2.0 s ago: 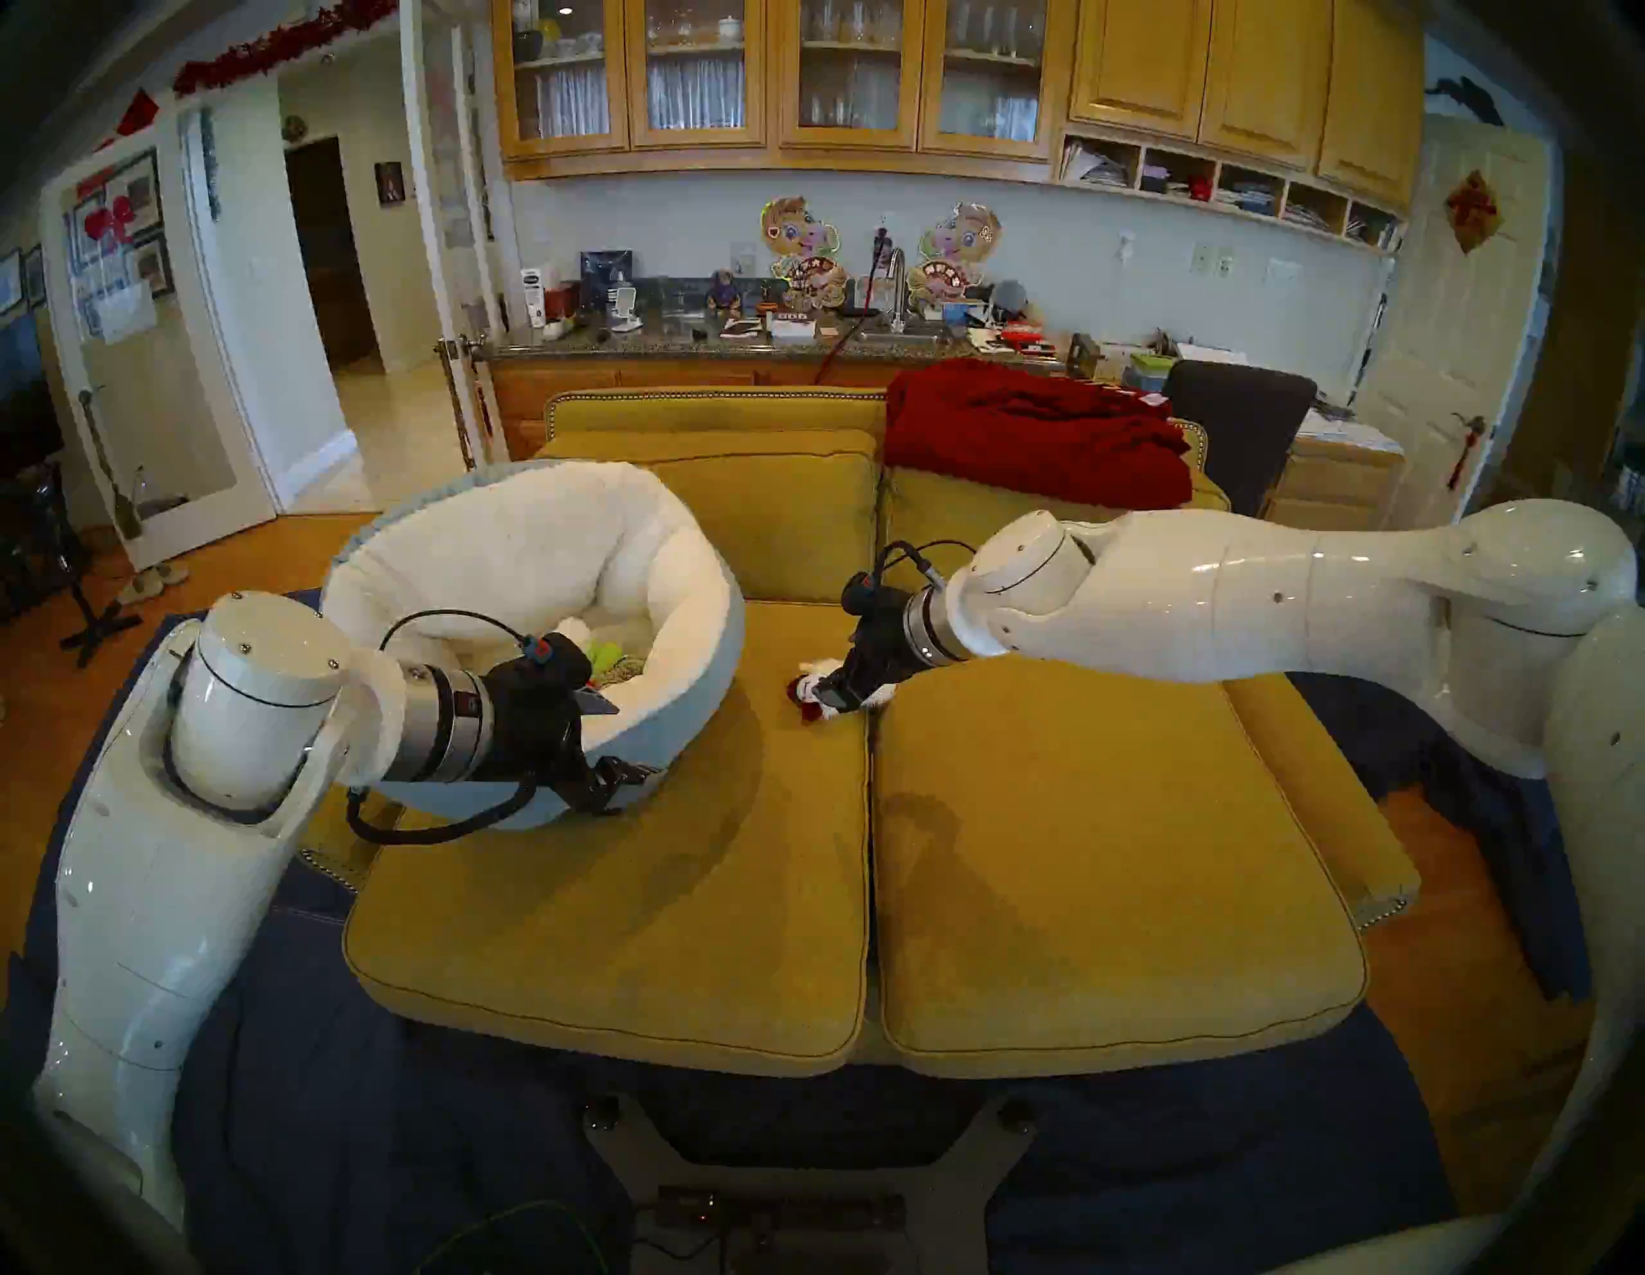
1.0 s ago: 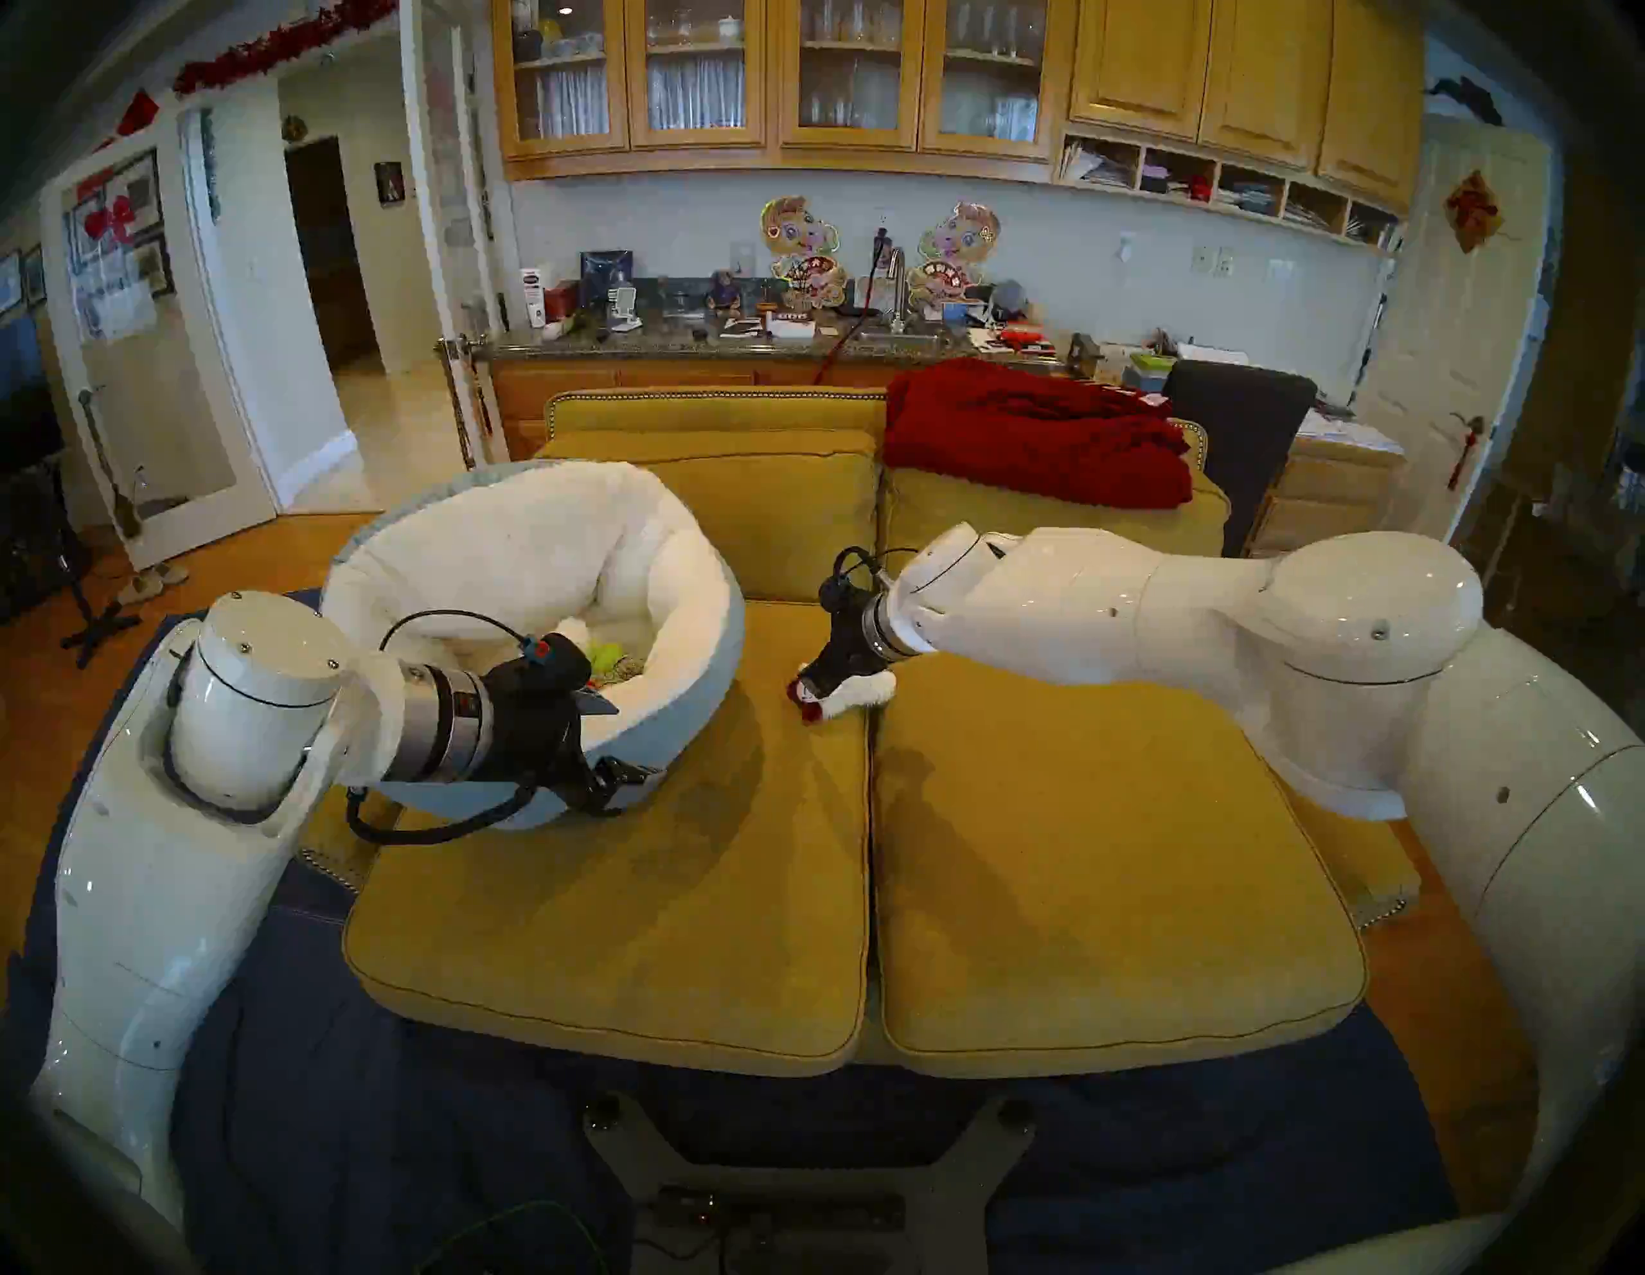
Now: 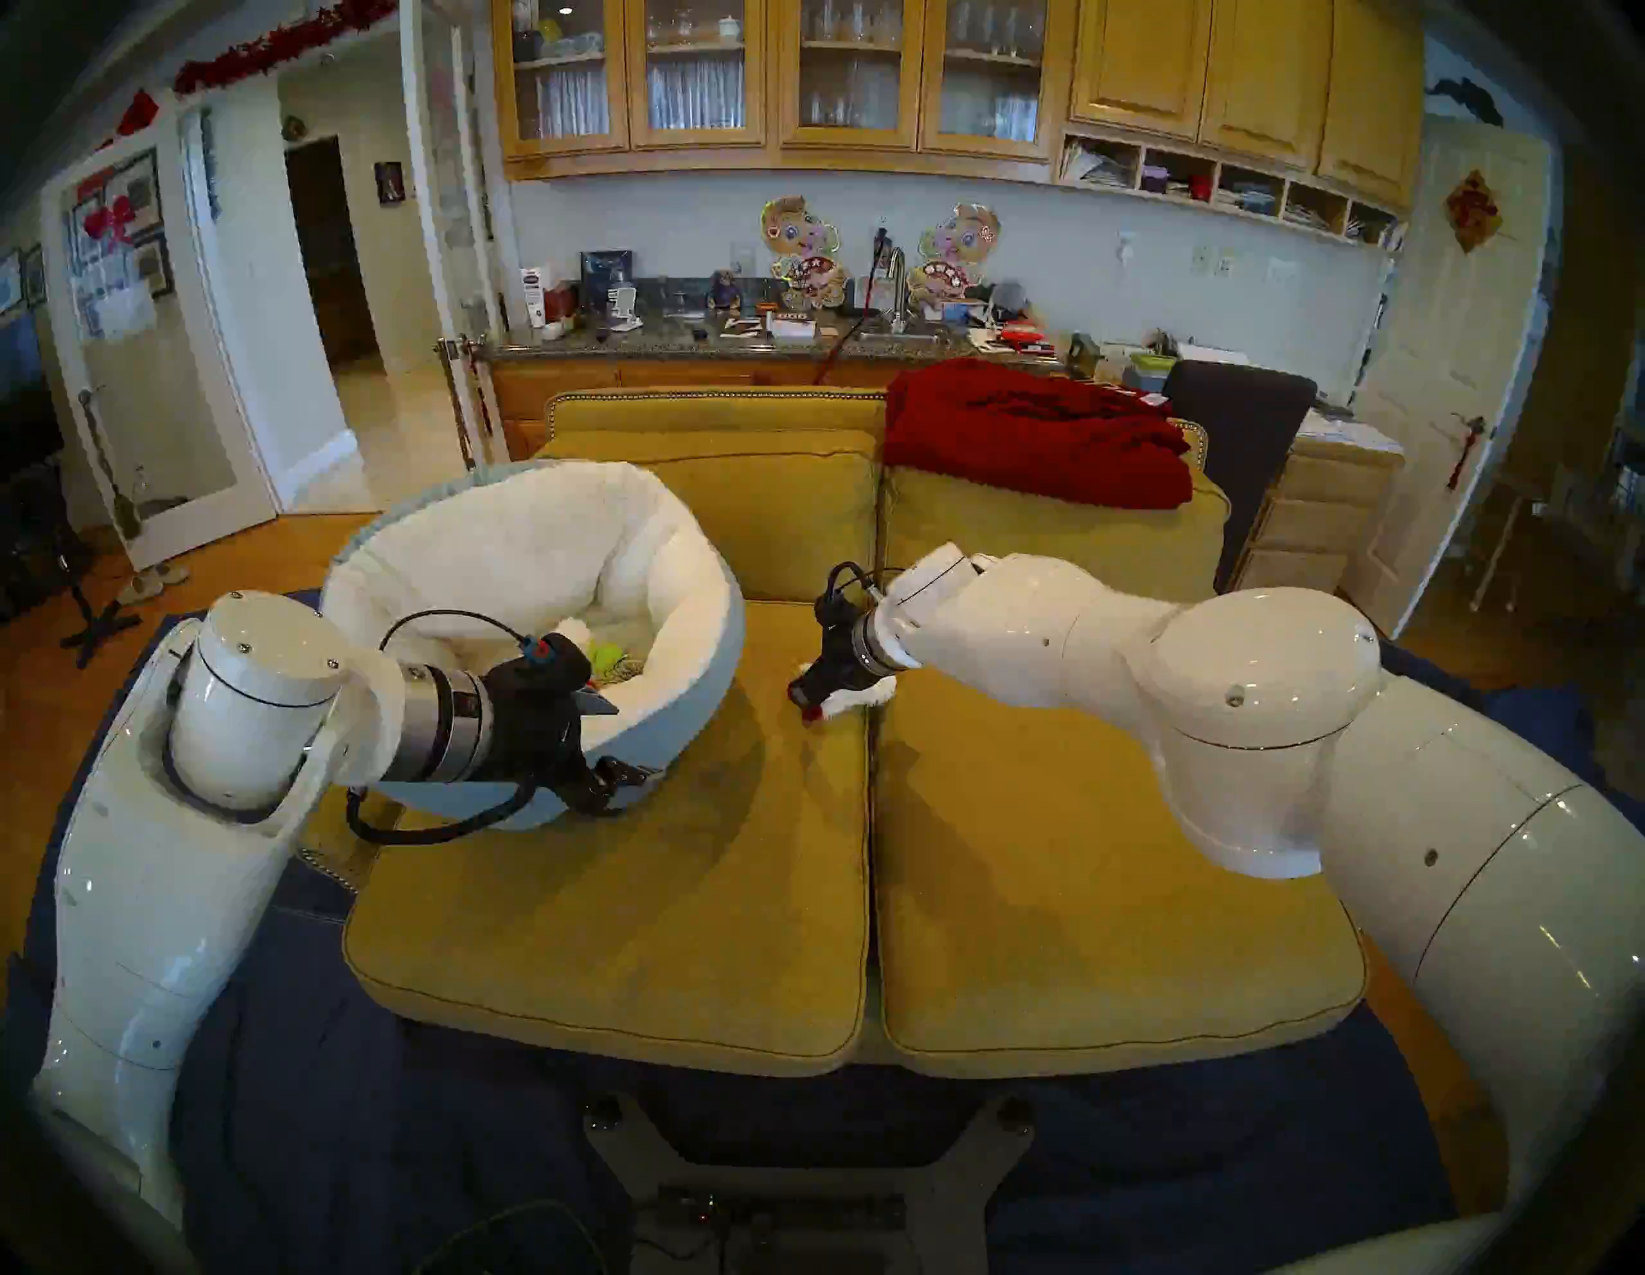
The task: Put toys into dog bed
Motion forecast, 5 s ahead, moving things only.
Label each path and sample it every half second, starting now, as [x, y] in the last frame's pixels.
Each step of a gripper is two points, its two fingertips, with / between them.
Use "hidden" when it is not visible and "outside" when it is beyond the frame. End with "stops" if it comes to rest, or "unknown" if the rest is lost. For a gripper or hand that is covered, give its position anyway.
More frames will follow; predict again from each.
white plush lamb toy with red paws: [843, 689] [843, 689] [842, 689] [840, 689] [851, 665] [838, 625] [825, 571] [781, 504] [714, 458] [652, 424] [614, 441]
robot's left gripper: [584, 704]/[630, 766] [584, 704]/[630, 767] [584, 705]/[630, 767] [585, 704]/[630, 766] [588, 703]/[633, 765] [588, 703]/[634, 765] [589, 704]/[635, 766] [589, 707]/[635, 768] [584, 700]/[631, 761] [548, 650]/[598, 710] [508, 619]/[563, 676]
robot's right gripper: [851, 652]/[808, 685] [854, 669]/[810, 700] [836, 688]/[826, 696] [833, 691]/[832, 692] [860, 650]/[859, 651] [855, 599]/[854, 600] [847, 538]/[846, 540] [809, 472]/[808, 473] [749, 411]/[748, 412] [698, 375]/[697, 377] [665, 387]/[665, 389]

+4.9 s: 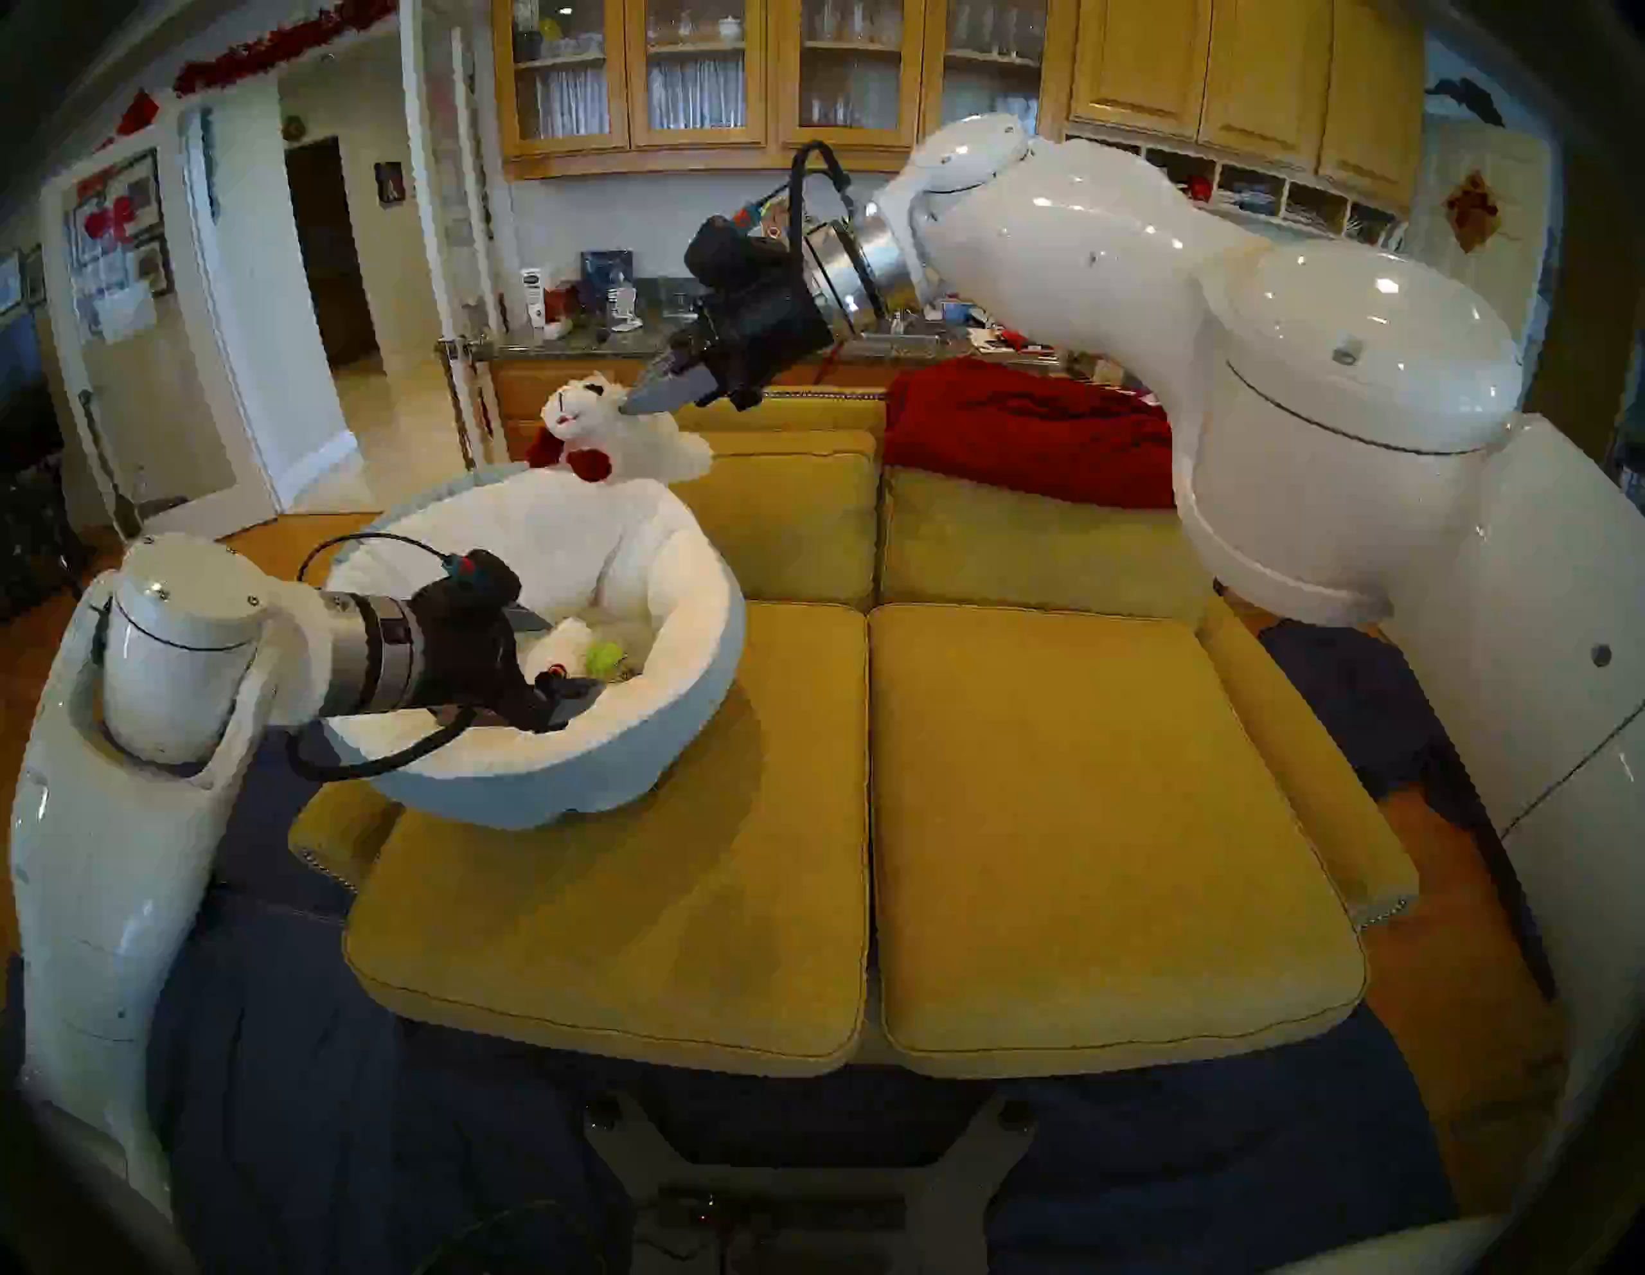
white plush lamb toy with red paws: [617, 434] [604, 465] [583, 516] [563, 566] [542, 617] [574, 584] [625, 535] [638, 516] [613, 546] [603, 594] [593, 641]
robot's right gripper: [668, 383]/[668, 384] [654, 407]/[654, 409] [627, 466]/[627, 467] [603, 527]/[604, 528] [573, 564]/[573, 566] [588, 547]/[588, 549] [674, 471]/[673, 473] [678, 472]/[677, 473] [628, 486]/[628, 487] [607, 529]/[607, 530] [612, 509]/[593, 560]

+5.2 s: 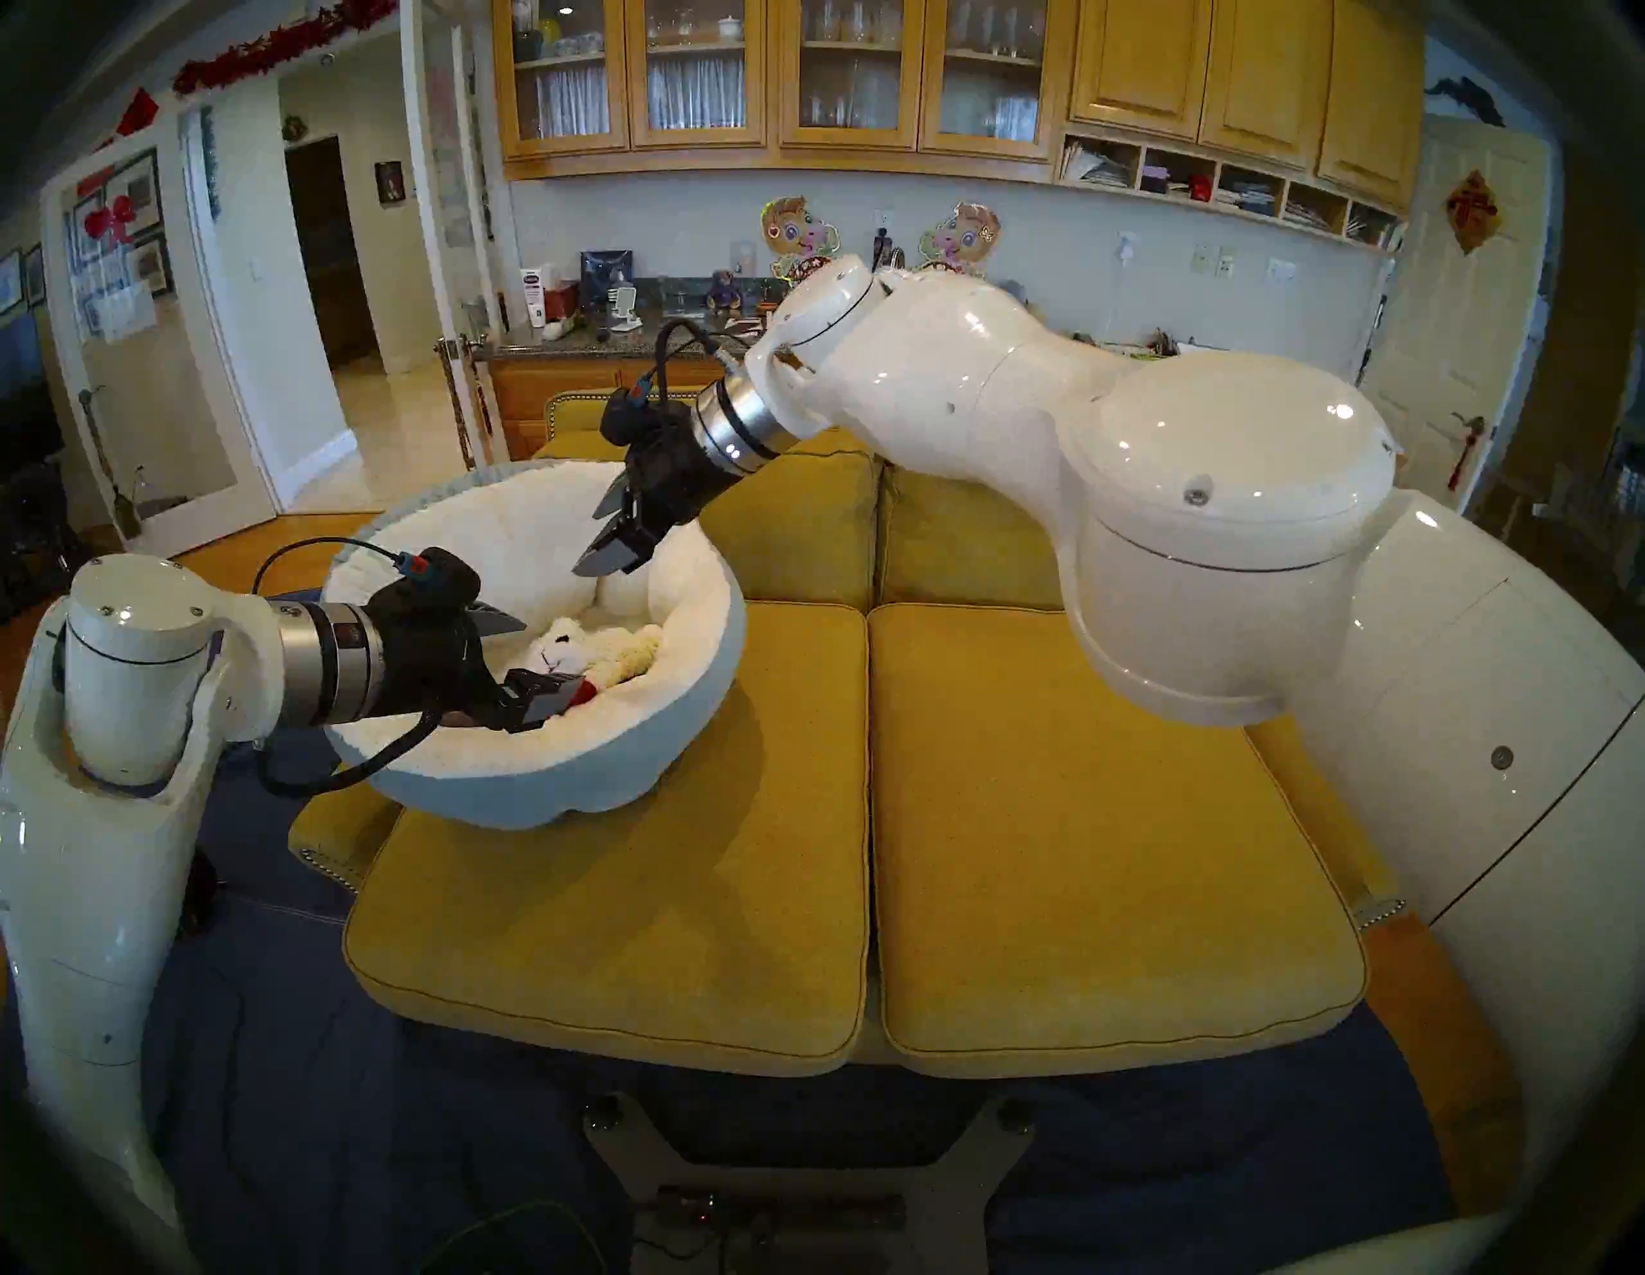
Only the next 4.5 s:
robot's left gripper: [487, 624]/[544, 677] [487, 625]/[544, 679] [487, 630]/[544, 683] [492, 640]/[549, 694] [522, 674]/[578, 726] [520, 664]/[581, 714] [511, 659]/[575, 707] [506, 660]/[572, 706] [502, 654]/[570, 699] [498, 644]/[569, 688]
robot's right gripper: [621, 498]/[604, 549] [729, 453]/[715, 496] [839, 437]/[830, 471] [914, 444]/[906, 472] [931, 473]/[925, 500] [917, 504]/[915, 531] [951, 546]/[950, 572] [974, 582]/[974, 605] [948, 604]/[949, 628] [935, 600]/[932, 626]

